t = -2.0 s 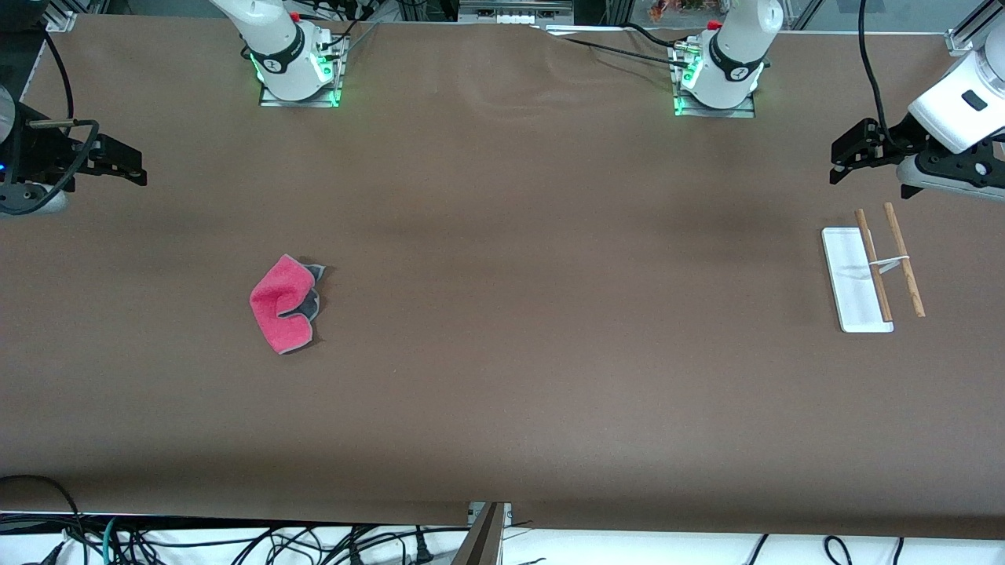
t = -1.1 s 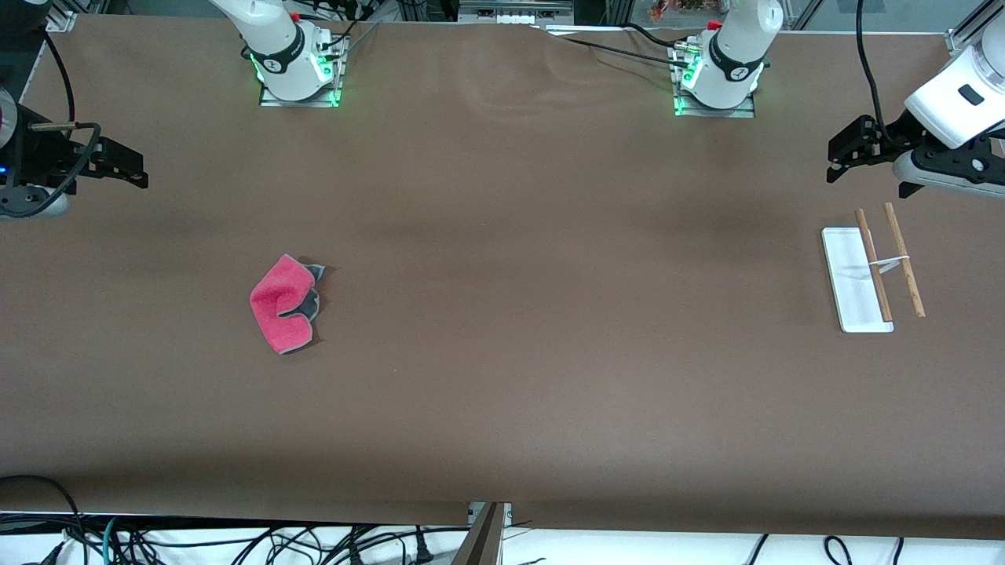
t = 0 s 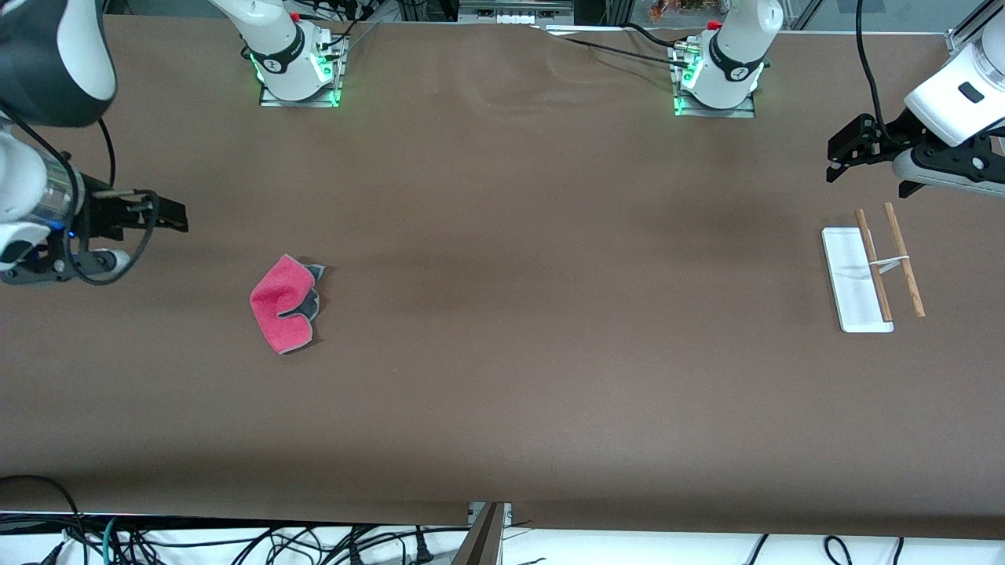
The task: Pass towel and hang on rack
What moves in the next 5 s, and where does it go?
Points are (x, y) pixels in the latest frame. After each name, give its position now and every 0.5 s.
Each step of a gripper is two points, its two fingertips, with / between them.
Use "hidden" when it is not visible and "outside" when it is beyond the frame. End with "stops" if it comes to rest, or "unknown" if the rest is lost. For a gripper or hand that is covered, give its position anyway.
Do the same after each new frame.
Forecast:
pink towel: (287, 304) (287, 304) (287, 304) (287, 304) (287, 304) (287, 304) (287, 304) (288, 305) (308, 316) (392, 313) (491, 298)
robot's right gripper: (123, 234)/(183, 226) (185, 287)/(239, 276) (243, 333)/(291, 326) (281, 332)/(324, 338) (277, 333)/(318, 342) (278, 333)/(319, 341) (296, 333)/(312, 336) (304, 334)/(305, 334) (314, 324)/(314, 325) (391, 290)/(392, 290) (471, 265)/(472, 264)

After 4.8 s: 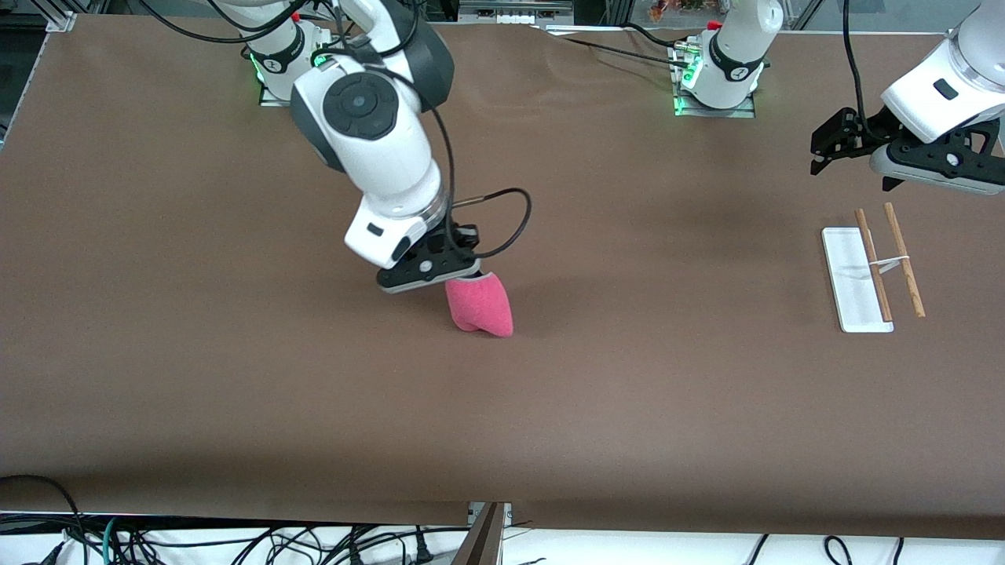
pink towel: (479, 303) (515, 287) (507, 277) (527, 268) (534, 263) (521, 260) (524, 259) (526, 258) stops
robot's left gripper: (816, 168)/(882, 182) (816, 169)/(882, 183) (816, 169)/(882, 183) (819, 169)/(885, 183) (797, 171)/(863, 188) (746, 226)/(800, 244) (681, 237)/(726, 257) (603, 217)/(642, 244) (582, 209)/(613, 243) (565, 214)/(592, 248) (543, 224)/(570, 260)
robot's right gripper: (445, 271)/(446, 271) (520, 243)/(521, 243) (525, 235)/(526, 235) (526, 225)/(527, 225) (530, 217)/(531, 216) (532, 213)/(533, 213) (533, 212)/(533, 212) (533, 212)/(533, 212) (535, 210)/(536, 210) (540, 207)/(540, 207) (545, 202)/(545, 202)

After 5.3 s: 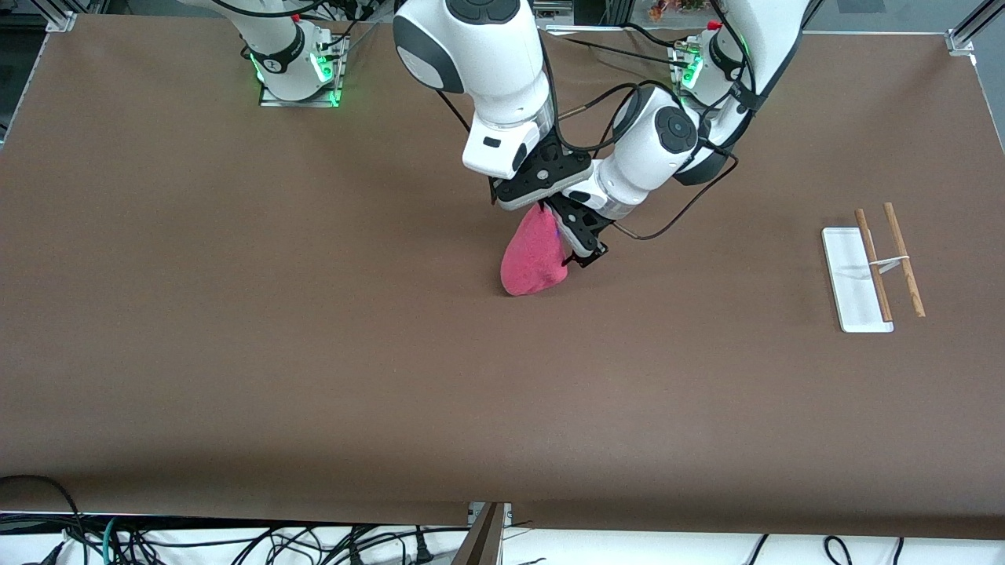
pink towel: (534, 256) (531, 254) (550, 256) (598, 266) (700, 278) (795, 260) (856, 250) (898, 256) (916, 257) (910, 261) (895, 271)
robot's left gripper: (541, 232)/(564, 262) (549, 248)/(552, 252) (570, 260)/(571, 261) (612, 257)/(613, 258) (723, 267)/(724, 268) (815, 242)/(816, 244) (883, 231)/(883, 232) (932, 239)/(933, 241) (947, 242)/(947, 243) (964, 265)/(969, 276) (969, 266)/(989, 309)
robot's right gripper: (543, 206)/(544, 205) (543, 206)/(544, 206) (548, 203)/(548, 203) (520, 218)/(555, 204) (422, 268)/(477, 255) (260, 293)/(319, 284) (149, 260)/(213, 256) (65, 220)/(131, 225) (89, 203)/(149, 208) (70, 192)/(131, 193) (60, 187)/(122, 190)

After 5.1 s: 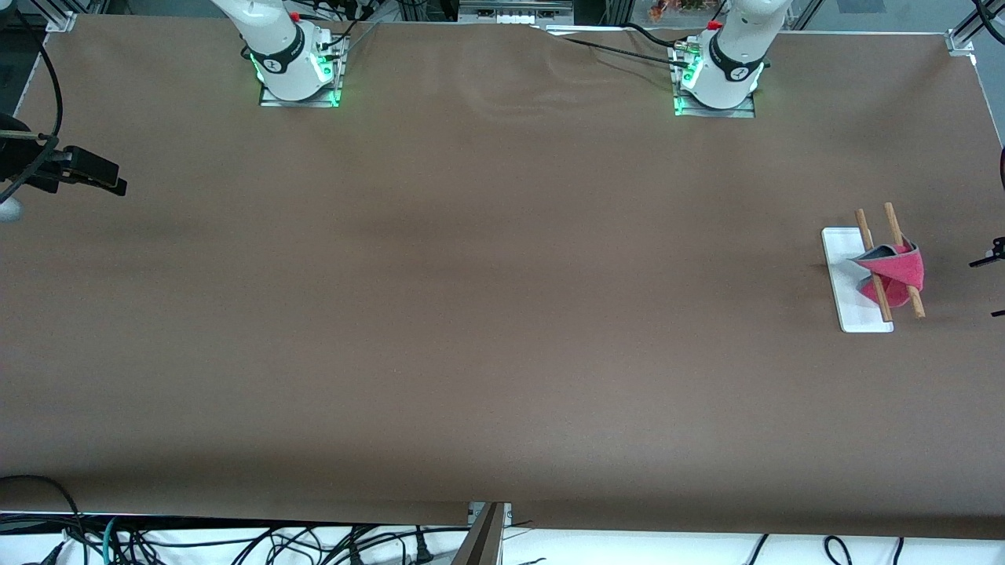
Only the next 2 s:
robot's left gripper: (975, 269)/(997, 314) (985, 265)/outside (918, 224)/(968, 269) (859, 171)/(920, 187) (861, 151)/(925, 159)

